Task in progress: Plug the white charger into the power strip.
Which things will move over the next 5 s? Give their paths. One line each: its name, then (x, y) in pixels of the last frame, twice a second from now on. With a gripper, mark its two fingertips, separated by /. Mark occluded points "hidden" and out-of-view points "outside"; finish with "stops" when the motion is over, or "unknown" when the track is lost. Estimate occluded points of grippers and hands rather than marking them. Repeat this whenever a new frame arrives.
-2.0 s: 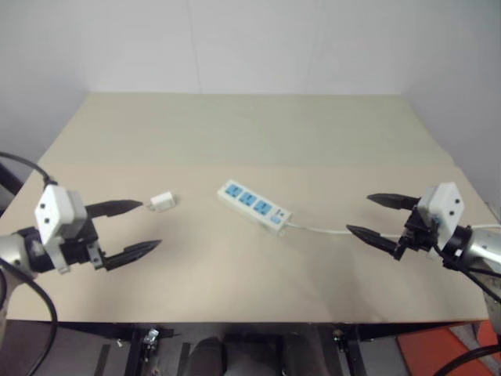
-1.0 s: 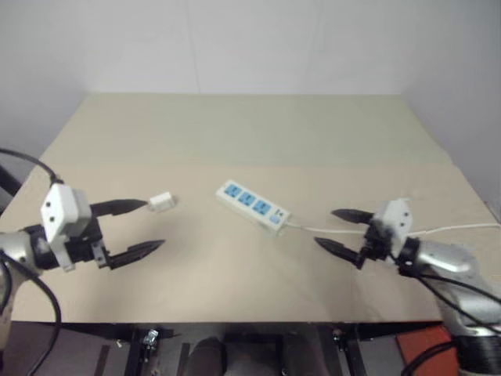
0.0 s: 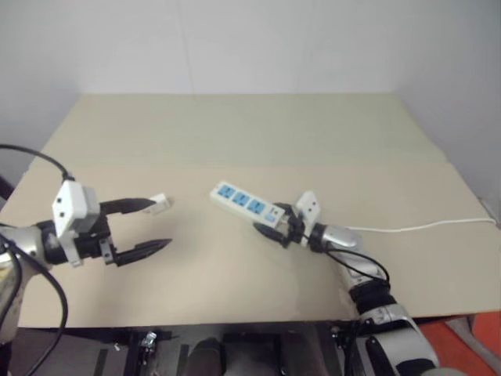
white power strip with blue sockets: (247, 205) (244, 208) (241, 244) (235, 243) (234, 241) (235, 242) (236, 245) (236, 247) (235, 250) stops
white charger: (157, 204) (154, 205) (153, 205) (149, 207) (147, 203) (147, 203) (149, 204) (151, 204) (217, 128) (239, 212) (247, 220)
left gripper: (157, 202)/(172, 239) (156, 204)/(171, 241) (150, 186)/(161, 223) (136, 161)/(146, 188) (142, 185)/(154, 209) (148, 196)/(162, 219) (153, 197)/(168, 218) (157, 200)/(167, 212) (229, 118)/(233, 128) (254, 199)/(253, 212) (260, 206)/(260, 220)
right gripper: (272, 204)/(253, 224) (269, 206)/(253, 227) (266, 230)/(261, 260) (260, 229)/(255, 259) (259, 228)/(254, 259) (260, 229)/(254, 260) (261, 233)/(256, 263) (261, 233)/(256, 265) (259, 236)/(255, 267) stops

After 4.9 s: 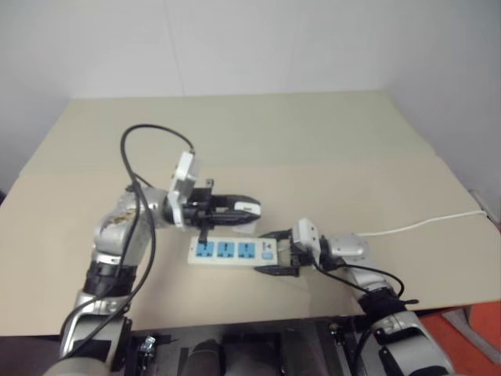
white charger: (247, 217) (247, 230) (247, 237) (249, 240) (250, 244) (250, 246) (243, 249) (240, 250) (245, 251) (252, 253) (254, 253)
left gripper: (261, 204)/(261, 217) (260, 218)/(260, 231) (261, 225)/(260, 238) (262, 229)/(261, 242) (264, 233)/(263, 246) (262, 236)/(262, 249) (254, 239)/(254, 252) (251, 240)/(251, 254) (233, 222)/(233, 254) (183, 189)/(182, 224) (141, 205)/(142, 242)
right gripper: (257, 237)/(254, 268) (257, 237)/(254, 268) (257, 237)/(254, 268) (257, 237)/(254, 268) (258, 237)/(254, 268) (257, 237)/(253, 268) (254, 239)/(250, 269) (252, 239)/(248, 270) (256, 239)/(252, 270) (278, 240)/(279, 274) (337, 222)/(333, 258)

